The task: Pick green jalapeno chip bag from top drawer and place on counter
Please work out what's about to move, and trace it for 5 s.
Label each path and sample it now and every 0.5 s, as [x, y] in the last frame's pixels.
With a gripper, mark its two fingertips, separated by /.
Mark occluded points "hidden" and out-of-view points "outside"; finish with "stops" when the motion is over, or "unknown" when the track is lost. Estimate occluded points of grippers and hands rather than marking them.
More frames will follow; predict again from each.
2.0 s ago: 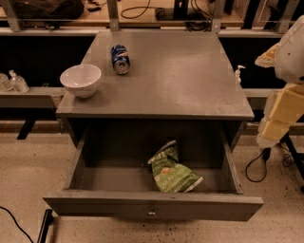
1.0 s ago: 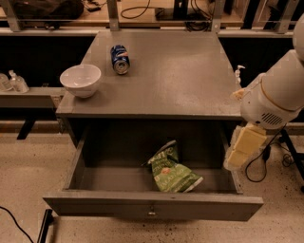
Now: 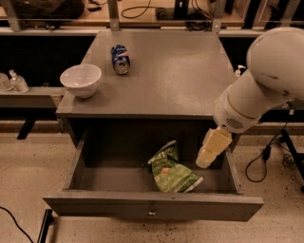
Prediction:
robot gripper: [200, 165]/[216, 105] [180, 164]/[203, 115] [171, 166]/[197, 121] [173, 165]/[196, 126] [180, 162]/[199, 137] [175, 163]/[195, 136] [165, 165]/[185, 139] [161, 168]/[180, 144] [157, 171]/[176, 149] [158, 154]/[165, 146] [157, 144]/[157, 140]

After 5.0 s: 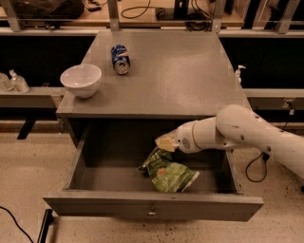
green jalapeno chip bag: [168, 170] [168, 170] [168, 170] [168, 170] [168, 170] [168, 170] [168, 170] [167, 170] [169, 168] [171, 162] [173, 149]
robot gripper: [157, 144]/[157, 140] [152, 154]/[158, 143] [153, 164]/[172, 142] [159, 166]/[185, 137] [158, 165]/[185, 137] [156, 167]/[183, 141] [155, 171]/[181, 144] [158, 166]/[173, 151] [164, 161]/[170, 153] [169, 154]/[172, 149] [169, 139]/[172, 134]

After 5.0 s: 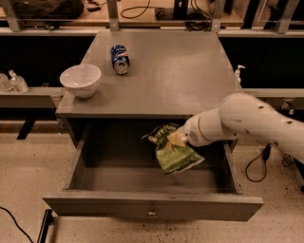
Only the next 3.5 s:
green jalapeno chip bag: [173, 149] [176, 123] [179, 97] [189, 88] [200, 79] [206, 76] [200, 84] [200, 84]
robot gripper: [169, 139]/[172, 134] [169, 112]/[175, 104] [171, 85]/[179, 74] [182, 76]/[190, 66] [194, 67]/[201, 58] [200, 63]/[210, 52] [195, 68]/[215, 47] [187, 75]/[219, 42]

